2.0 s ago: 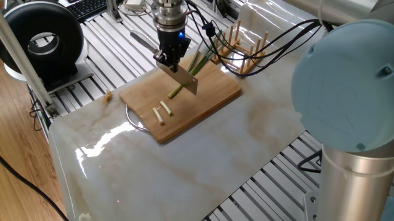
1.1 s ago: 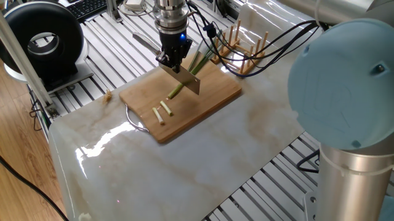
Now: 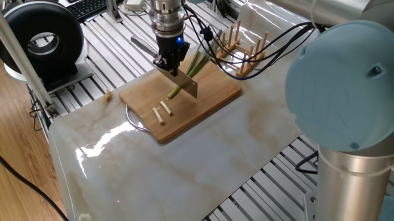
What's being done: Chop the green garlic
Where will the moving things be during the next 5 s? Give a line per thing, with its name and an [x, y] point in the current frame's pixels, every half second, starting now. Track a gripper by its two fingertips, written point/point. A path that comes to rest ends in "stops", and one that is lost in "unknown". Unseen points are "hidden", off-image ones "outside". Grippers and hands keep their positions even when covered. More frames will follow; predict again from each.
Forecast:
steel cleaver: [169, 71] [166, 72] [162, 74] [159, 76] [156, 78] [154, 79] [153, 80] [158, 76] [162, 72] [167, 69] [168, 71]
long green garlic stalk: [195, 67] [193, 69] [190, 70] [188, 71] stops
green garlic piece: [174, 92] [172, 94] [169, 96] [167, 97] [166, 98] stops
gripper: [174, 74]/[174, 74] [171, 76]/[171, 76] [167, 78]/[167, 78] [163, 80]/[164, 80] [160, 82]/[161, 82] [159, 83]/[159, 82] [157, 84]/[157, 84] [159, 81]/[159, 81] [168, 75]/[168, 75] [174, 73]/[175, 72] [175, 75]/[175, 75]

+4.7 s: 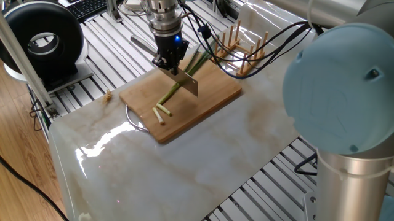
steel cleaver: [169, 69] [168, 72] [167, 74] [164, 76] [161, 77] [159, 78] [158, 77] [157, 77] [156, 78] [152, 82] [149, 86]
long green garlic stalk: [187, 72] [186, 74] [184, 75] [182, 76] [180, 78] stops
pale green garlic piece: [164, 109] [163, 110] [163, 110] [161, 111] [158, 112] stops
green garlic piece: [164, 98] [164, 99] [162, 100] [160, 102] [157, 104] [154, 105] stops
gripper: [175, 73]/[175, 73] [174, 76]/[175, 75] [171, 78]/[172, 78] [170, 79]/[170, 79] [167, 80]/[168, 80] [164, 82]/[164, 81] [163, 82]/[163, 82] [164, 80]/[164, 79] [160, 83]/[161, 82] [157, 88]/[157, 87] [154, 90]/[155, 89]

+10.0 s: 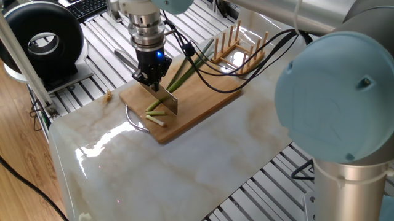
steel cleaver: [150, 85] [152, 86] [153, 86] [155, 84] [156, 80] [161, 74] [171, 68] [174, 69] [174, 70] [173, 72] [171, 74]
long green garlic stalk: [182, 76] [184, 74] [186, 72] [190, 70] [190, 70] [190, 70] [190, 70] [190, 70] [189, 71] [188, 72] [186, 73]
gripper: [158, 90]/[158, 90] [161, 89]/[162, 89] [161, 90]/[161, 90] [161, 88]/[161, 88] [161, 85]/[162, 85] [168, 76]/[168, 76] [177, 72]/[178, 71] [182, 71]/[182, 71] [181, 74]/[181, 73] [179, 76]/[179, 76] [176, 78]/[176, 78]

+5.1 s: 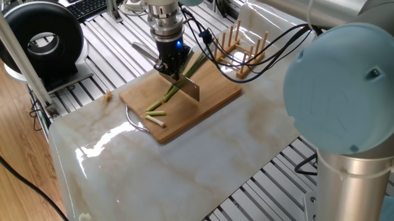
steel cleaver: [171, 75] [167, 77] [165, 78] [163, 79] [162, 80] [162, 78] [162, 76] [163, 75] stops
green garlic piece: [154, 106] [151, 108] [149, 109] [147, 110] stops
gripper: [176, 78]/[176, 78] [173, 80]/[173, 80] [170, 82]/[170, 82] [168, 83]/[169, 83] [167, 84]/[167, 83] [167, 82]/[168, 82] [169, 80]/[169, 80] [168, 78]/[168, 78] stops

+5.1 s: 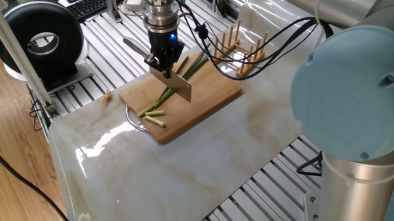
steel cleaver: [161, 72] [159, 74] [156, 74] [154, 75] [150, 74] [138, 70] [125, 67] [124, 63] [124, 66] [126, 72] [125, 74]
gripper: [168, 76]/[168, 76] [164, 78]/[164, 78] [161, 78]/[161, 78] [159, 80]/[160, 79] [155, 78]/[155, 78] [137, 75]/[137, 75] [129, 70]/[129, 70] [128, 69]/[128, 69] [127, 72]/[128, 72] [129, 78]/[129, 78] [128, 79]/[128, 79]

